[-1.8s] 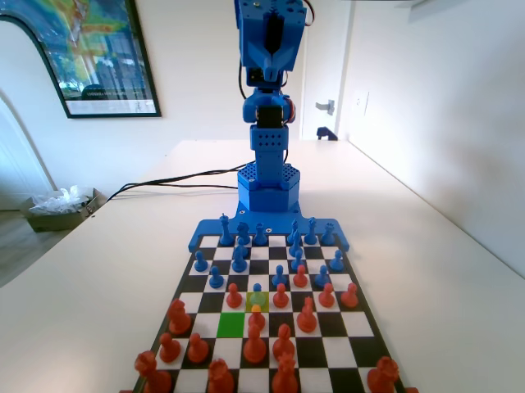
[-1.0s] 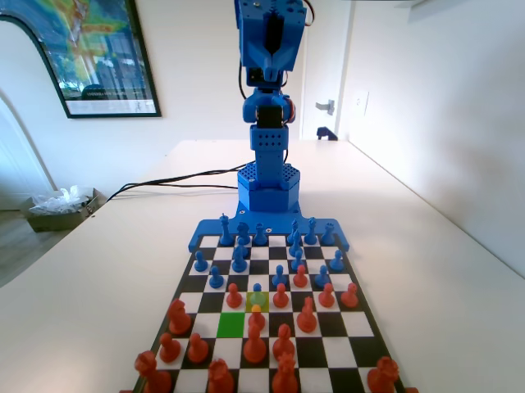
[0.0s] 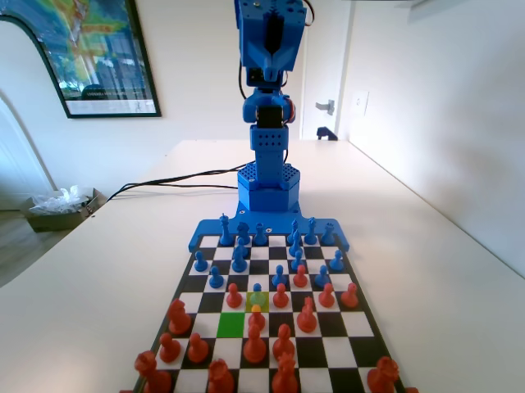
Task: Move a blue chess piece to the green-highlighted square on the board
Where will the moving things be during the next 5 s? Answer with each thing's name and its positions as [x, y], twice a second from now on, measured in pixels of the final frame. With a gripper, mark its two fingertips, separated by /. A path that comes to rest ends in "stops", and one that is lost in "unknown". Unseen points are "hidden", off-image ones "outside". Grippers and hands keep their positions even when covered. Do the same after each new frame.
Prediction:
gripper: [265, 99]/[265, 99] [265, 99]/[265, 99] [269, 71]/[269, 71] [254, 97]/[254, 97] [219, 179]/[219, 180] [211, 253]/[216, 255] [222, 283]/[229, 288] [223, 292]/[230, 297] [224, 300]/[231, 304] [225, 306]/[231, 310] [224, 311]/[231, 315]

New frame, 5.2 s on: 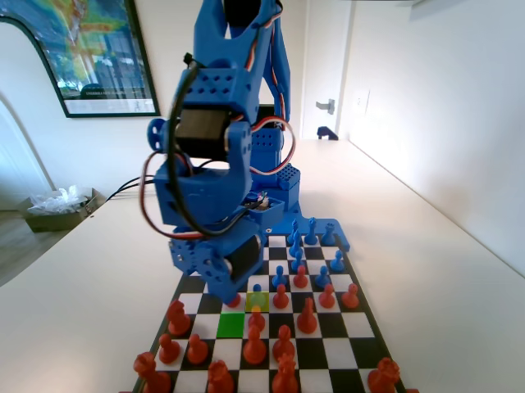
red pawn: [234, 296] [234, 296] [234, 296] [234, 296] [233, 295] [226, 286] [208, 268] [189, 260] [169, 268] [166, 288] [165, 287]
gripper: [217, 312]/[224, 316] [217, 316]/[224, 320] [221, 314]/[228, 318] [227, 312]/[234, 316] [229, 309]/[235, 312] [229, 309]/[231, 310] [215, 288]/[217, 289] [171, 255]/[172, 256] [145, 266]/[146, 267] [165, 301]/[166, 302] [164, 304]/[165, 305]

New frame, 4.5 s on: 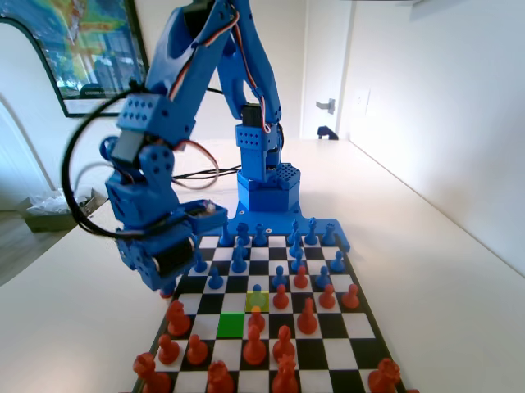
gripper: [165, 301]/[166, 302] [164, 304]/[165, 305] [164, 295]/[165, 296] [158, 299]/[160, 301] [156, 297]/[159, 301] [147, 270]/[150, 274] [161, 263]/[166, 265] [225, 272]/[231, 273] [240, 281]/[245, 283] [250, 286]/[256, 287] [248, 299]/[254, 300]

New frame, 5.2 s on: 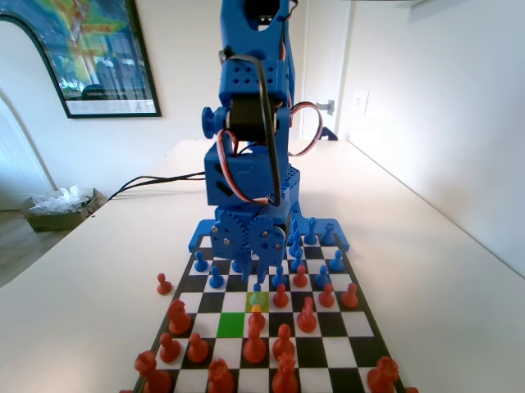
blue pawn: [257, 296] [257, 296] [257, 296] [257, 296] [255, 295] [248, 284] [230, 286] [230, 304] [232, 316] stops
gripper: [247, 302]/[253, 303] [249, 307]/[257, 308] [249, 310]/[257, 311] [250, 314]/[258, 315] [248, 312]/[250, 312] [240, 297]/[242, 297] [224, 301]/[226, 301] [222, 323]/[224, 324] [226, 335]/[228, 336] [219, 336]/[221, 337] [219, 336]/[228, 340]

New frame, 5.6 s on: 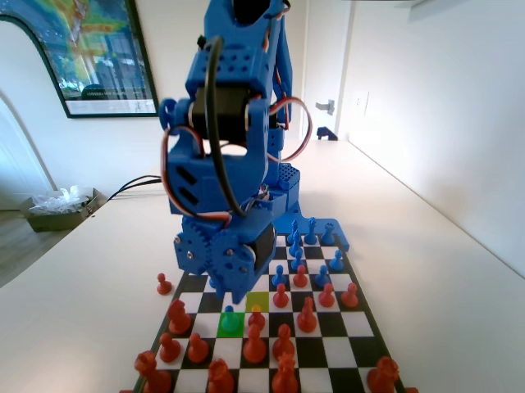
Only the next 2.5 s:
gripper: [227, 312]/[229, 313] [231, 259]/[231, 259] [254, 144]/[254, 144] [265, 116]/[266, 116] [273, 115]/[273, 115] [267, 100]/[268, 101]

